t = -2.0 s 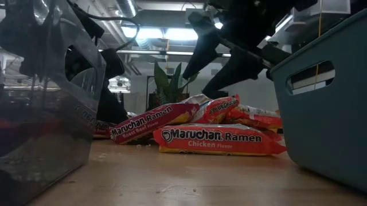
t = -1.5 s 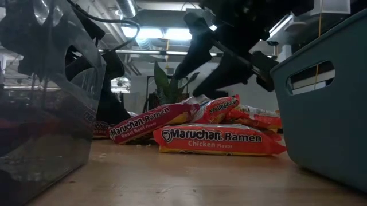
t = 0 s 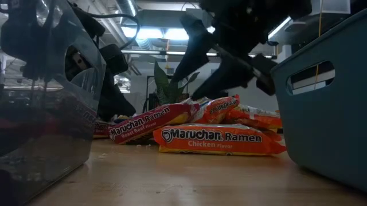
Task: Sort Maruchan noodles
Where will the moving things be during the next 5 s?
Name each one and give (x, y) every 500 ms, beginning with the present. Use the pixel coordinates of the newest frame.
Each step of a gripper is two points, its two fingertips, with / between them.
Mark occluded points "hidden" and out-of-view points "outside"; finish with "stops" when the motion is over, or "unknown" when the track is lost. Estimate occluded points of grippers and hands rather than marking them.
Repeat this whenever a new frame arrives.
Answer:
dark red roast beef ramen packet: (154, 122) (153, 122) (153, 122) (153, 122) (153, 122) (153, 122) (152, 121) (151, 119) (149, 120) (144, 93) (127, 34)
orange chicken ramen packet: (218, 140) (218, 140) (218, 140) (218, 140) (218, 140) (218, 140) (210, 139) (197, 138) (193, 138) stops
robot's left gripper: (131, 125)/(131, 124) (124, 133)/(124, 133) (123, 107)/(123, 107) (126, 102)/(126, 102) (126, 128)/(126, 128) (125, 139)/(125, 139) (124, 140)/(124, 140) (124, 140)/(124, 140) (124, 139)/(124, 139) (123, 102)/(123, 102) outside
robot's right gripper: (190, 100)/(175, 84) (188, 107)/(173, 89) (187, 106)/(173, 89) (187, 106)/(173, 89) (187, 106)/(173, 89) (191, 109)/(176, 92) (185, 126)/(168, 107) (167, 108)/(155, 89) (166, 125)/(153, 108) (161, 105)/(156, 97) (146, 22)/(140, 13)

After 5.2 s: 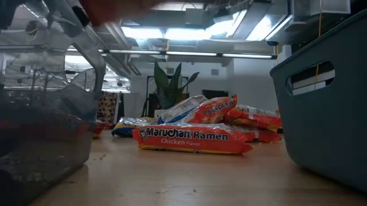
dark red roast beef ramen packet: (118, 5) hidden (80, 1) (101, 10) (103, 18) (110, 22) (111, 28) (99, 43) (92, 51) stops
robot's left gripper: outside outside outside outside outside outside (85, 3)/(85, 2) (86, 7)/(86, 7) (86, 8)/(86, 8) (98, 89)/(98, 89) (70, 92)/(70, 92)
robot's right gripper: outside outside outside outside outside outside outside outside (140, 10)/outside (144, 16)/(136, 10) (120, 46)/(121, 47)

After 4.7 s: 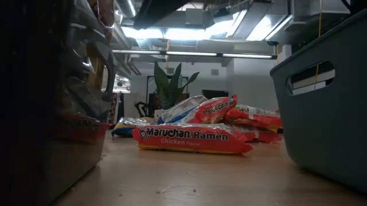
dark red roast beef ramen packet: (83, 128) (83, 128) (86, 129) (95, 129) (103, 129) (103, 129) (105, 129) (107, 129) (111, 129) stops
blue and yellow ramen packet: (138, 127) (138, 127) (138, 127) (141, 127) (145, 127) (147, 127) (148, 127) (151, 127) stops
robot's left gripper: (89, 90)/(89, 90) (56, 117)/(56, 117) (56, 132)/(56, 132) (49, 135)/(49, 135) (68, 135)/(68, 135) (70, 121)/(70, 121) (67, 128)/(67, 128) (65, 141)/(65, 141) (62, 151)/(62, 151) stops
robot's right gripper: (141, 28)/(136, 30) (109, 48)/(113, 50) (99, 70)/(105, 68) (108, 90)/(111, 84) (116, 88)/(119, 84) (117, 70)/(119, 70) (117, 70)/(119, 70) (117, 71)/(119, 71) (127, 95)/(121, 88) (138, 124)/(127, 112) (122, 135)/(111, 117)

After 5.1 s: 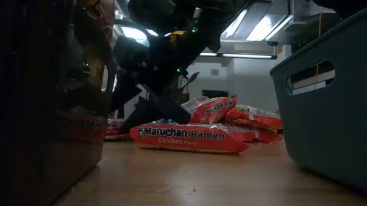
dark red roast beef ramen packet: (111, 129) (112, 129) (114, 129) (112, 127) (114, 113) (122, 93) hidden hidden hidden (92, 3) (94, 10)
crinkled orange ramen packet: (210, 111) (216, 112) (221, 113) stops
robot's left gripper: (61, 153)/(61, 153) (62, 153)/(62, 153) (62, 152)/(62, 152) (63, 151)/(63, 151) (62, 132)/(62, 132) (48, 96)/(48, 95) (63, 33)/(63, 33) (69, 31)/(69, 31) (68, 33)/(68, 33) stops
robot's right gripper: (123, 142)/(111, 124) (151, 148)/(135, 133) (137, 142)/(121, 125) (134, 132)/(128, 125) (129, 110)/(128, 109) (130, 80)/(130, 79) outside outside outside outside outside

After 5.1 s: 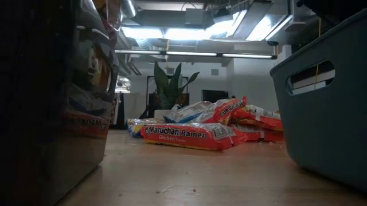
dark red roast beef ramen packet: (96, 53) (96, 53) (96, 53) (96, 53) (97, 52) (102, 49) stops
dark red roast beef ramen packet: (95, 11) (96, 15) (96, 17) (96, 17) (97, 17) (103, 17) stops
robot's left gripper: (70, 34)/(70, 34) (70, 34)/(70, 34) (70, 34)/(70, 34) (71, 35)/(71, 35) (72, 35)/(72, 35) (74, 34)/(74, 34) (66, 27)/(66, 27) (101, 36)/(101, 36) (141, 54)/(141, 54) (166, 77)/(166, 77) (170, 113)/(170, 113)
robot's right gripper: outside outside outside (8, 13)/(22, 32) outside outside outside (209, 3)/(210, 3) (218, 59)/(226, 58) (204, 88)/(217, 92) (205, 100)/(220, 104)

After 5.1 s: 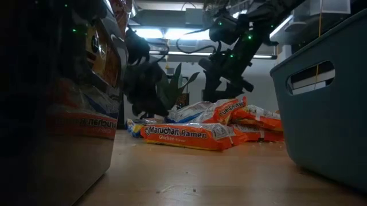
blue and white ramen packet: (192, 114) (193, 115) (194, 116) (195, 113) (203, 99) (236, 52) (268, 6) (300, 10) (331, 15) (358, 27) hidden
robot's left gripper: (168, 119)/(168, 119) (179, 109)/(179, 109) (178, 129)/(178, 129) (177, 130)/(177, 130) (170, 102)/(170, 102) (153, 40)/(153, 40) (149, 37)/(149, 37) (149, 42)/(149, 42) stops
robot's right gripper: (204, 100)/(218, 105) (203, 104)/(217, 109) (192, 105)/(205, 114) (190, 111)/(200, 118) (189, 95)/(193, 97) (223, 32)/(223, 34) outside outside outside outside outside

